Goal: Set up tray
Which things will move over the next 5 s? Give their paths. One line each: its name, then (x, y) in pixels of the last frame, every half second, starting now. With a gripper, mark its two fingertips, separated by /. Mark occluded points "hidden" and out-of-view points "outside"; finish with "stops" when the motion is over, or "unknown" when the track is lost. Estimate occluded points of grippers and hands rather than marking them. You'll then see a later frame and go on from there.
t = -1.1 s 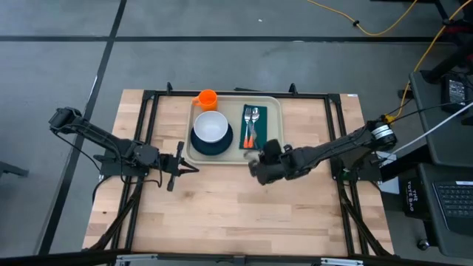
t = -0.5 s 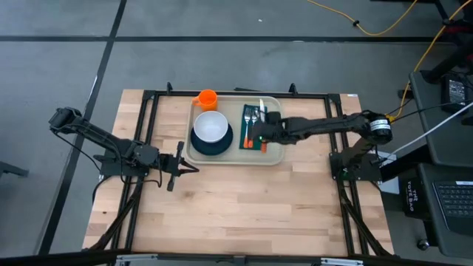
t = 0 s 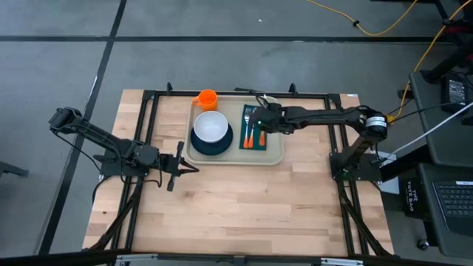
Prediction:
robot's left gripper: (199, 171)/(199, 171) (199, 171)/(199, 171) (199, 171)/(199, 171) (199, 171)/(199, 171) (199, 171)/(199, 171) (199, 171)/(199, 171) (199, 171)/(199, 171) (200, 166)/(200, 166) (202, 158)/(202, 158) (197, 146)/(197, 146) (188, 135)/(188, 135)
robot's right gripper: (262, 125)/(264, 125) (262, 130)/(263, 130) (260, 133)/(262, 133) (259, 132)/(260, 132) (259, 132)/(261, 132) (258, 132)/(262, 133) (260, 132)/(264, 132) (271, 119)/(271, 119) (265, 133)/(265, 133) (249, 152)/(249, 152) (258, 146)/(258, 146)

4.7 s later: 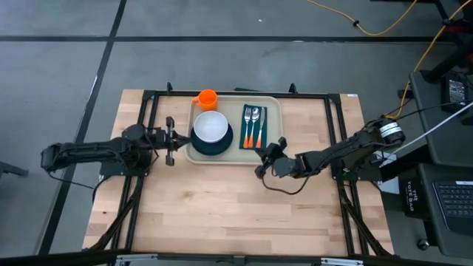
robot's left gripper: (194, 141)/(194, 141) (186, 133)/(186, 133) stops
robot's right gripper: (253, 150)/(253, 150) (259, 143)/(259, 143) (260, 140)/(260, 140) (273, 137)/(274, 136) (286, 143)/(286, 143) (286, 145)/(286, 144) (286, 145)/(286, 144) (291, 158)/(290, 158) (296, 162)/(296, 162) (299, 166)/(299, 165) (299, 166)/(299, 165)

